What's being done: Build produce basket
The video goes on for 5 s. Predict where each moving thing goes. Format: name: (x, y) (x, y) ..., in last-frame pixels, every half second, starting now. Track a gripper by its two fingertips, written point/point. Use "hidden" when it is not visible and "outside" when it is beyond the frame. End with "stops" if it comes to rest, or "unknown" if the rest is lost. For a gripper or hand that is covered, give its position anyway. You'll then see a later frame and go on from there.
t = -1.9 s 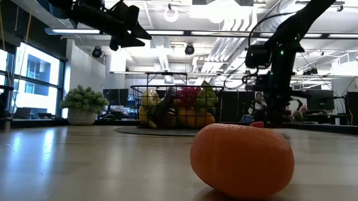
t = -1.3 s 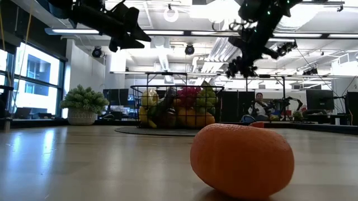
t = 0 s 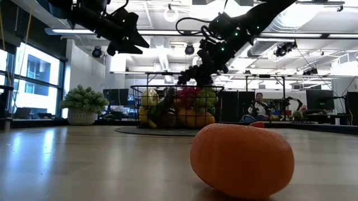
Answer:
robot's left gripper: (143, 52)/(148, 47) (143, 52)/(148, 47) (143, 52)/(149, 47) (150, 47)/(155, 39) (157, 30)/(160, 20) outside outside outside (206, 3)/outside (230, 11)/outside (249, 31)/outside
robot's right gripper: (197, 80)/(197, 80) (198, 82)/(200, 82) (199, 71)/(204, 73) (203, 63)/(209, 67) (204, 53)/(211, 57) (214, 40)/(220, 44) (218, 27)/(226, 33) (223, 17)/(231, 24) (225, 19)/(234, 26) (225, 20)/(234, 26) (223, 23)/(233, 28)

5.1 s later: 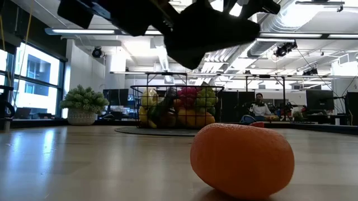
orange tangerine: (242, 161) (242, 161) (242, 161) (242, 161) (242, 161) (240, 157) (236, 134) (223, 91) (195, 75) (173, 75) (164, 87)
robot's left gripper: (262, 35)/outside (269, 91)/(255, 57) (270, 123)/(254, 118) (269, 142)/(253, 159) (267, 158)/(254, 182) (267, 159)/(259, 173) (254, 143)/(254, 143) (230, 96)/(233, 92) (197, 70)/(199, 69) (170, 74)/(172, 74) (162, 83)/(164, 83)
robot's right gripper: (222, 25)/(233, 30) (224, 30)/(235, 35) (224, 30)/(235, 35) (224, 30)/(235, 35) (224, 30)/(235, 35) (224, 30)/(235, 35) (224, 30)/(235, 35) (226, 33)/(235, 37) (228, 30)/(236, 34) (229, 33)/(238, 37) (235, 40)/(245, 44)

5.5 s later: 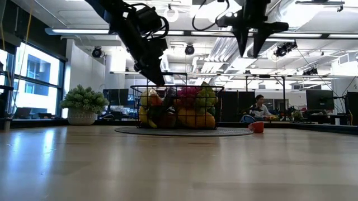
small red fruit piece: (256, 127) (256, 127) (256, 127) (256, 127) (256, 127) (259, 126) (259, 115) (248, 88) (231, 59) (214, 36) (185, 46)
robot's left gripper: (159, 85)/(163, 84) (158, 76)/(162, 76) (154, 57)/(159, 57) (153, 56)/(158, 56) (150, 57)/(156, 57) (151, 55)/(157, 55) (148, 54)/(154, 55) (141, 51)/(146, 57) (139, 53)/(145, 58) (145, 56)/(151, 57) (138, 66)/(143, 66)
robot's right gripper: (242, 57)/(252, 58) (258, 59)/(269, 58) (265, 75)/(275, 74) (253, 102)/(264, 104) (251, 119)/(262, 122) (252, 130)/(262, 132) (258, 122)/(261, 122) (248, 92)/(251, 93) (228, 60)/(230, 62) (211, 36)/(213, 38) (182, 46)/(184, 48)

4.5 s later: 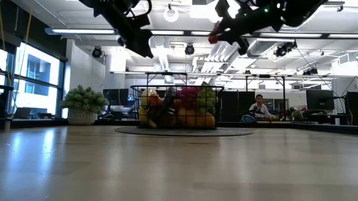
small red fruit piece: (214, 36) (185, 46) (164, 75) (164, 85) (162, 93) stops
robot's left gripper: (145, 56)/(151, 57) (138, 66)/(143, 66) (133, 70)/(137, 70) (132, 70)/(137, 70) (132, 70)/(137, 70) (126, 74)/(130, 74) (122, 78)/(124, 77) (120, 76)/(123, 74) (119, 75)/(123, 75) (119, 75)/(125, 74) (120, 73)/(126, 71)
robot's right gripper: (211, 36)/(213, 38) (182, 46)/(184, 48) (162, 73)/(164, 75) (160, 82)/(163, 85) (157, 80)/(164, 87) (164, 67)/(171, 75) (183, 62)/(192, 69) (230, 73)/(241, 76) (280, 76)/(290, 77) (321, 62)/(335, 65) outside

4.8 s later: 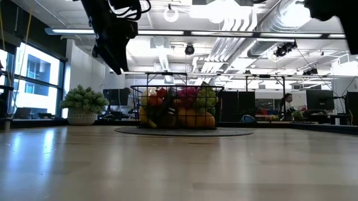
red grape bunch: hidden hidden hidden hidden hidden hidden (304, 69) (254, 59) (210, 48) (197, 60) (191, 78)
robot's left gripper: (120, 74)/(125, 72) (121, 72)/(126, 69) (121, 72)/(126, 68) (121, 72)/(126, 68) (121, 72)/(126, 68) (120, 72)/(127, 67) (128, 67)/(136, 58) (128, 50)/(134, 39) (125, 39)/(131, 30) (134, 26)/(139, 17) (137, 23)/(141, 14)
robot's right gripper: (352, 56)/outside outside outside outside outside outside (321, 58)/(321, 58) (250, 47)/(250, 47) (208, 36)/(208, 36) (199, 46)/(199, 46) (192, 76)/(192, 76)

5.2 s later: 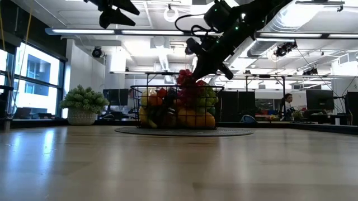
robot's left gripper: (135, 24)/(139, 15) (130, 19)/(133, 10) (118, 15)/(119, 7) (110, 24)/(111, 14) (99, 36)/(99, 25) (103, 54)/(102, 43) (100, 54)/(95, 41) (98, 56)/(93, 43) (98, 60)/(94, 50) (100, 44)/(95, 33) (101, 47)/(97, 36)
robot's right gripper: (192, 79)/(192, 79) (188, 71)/(195, 76) (183, 54)/(190, 61) (178, 35)/(186, 41) (181, 31)/(189, 36) (197, 39)/(205, 43) (213, 23)/(221, 26) (228, 13)/(235, 16) (232, 26)/(239, 32) (253, 31)/(258, 39) (266, 44)/(270, 53)

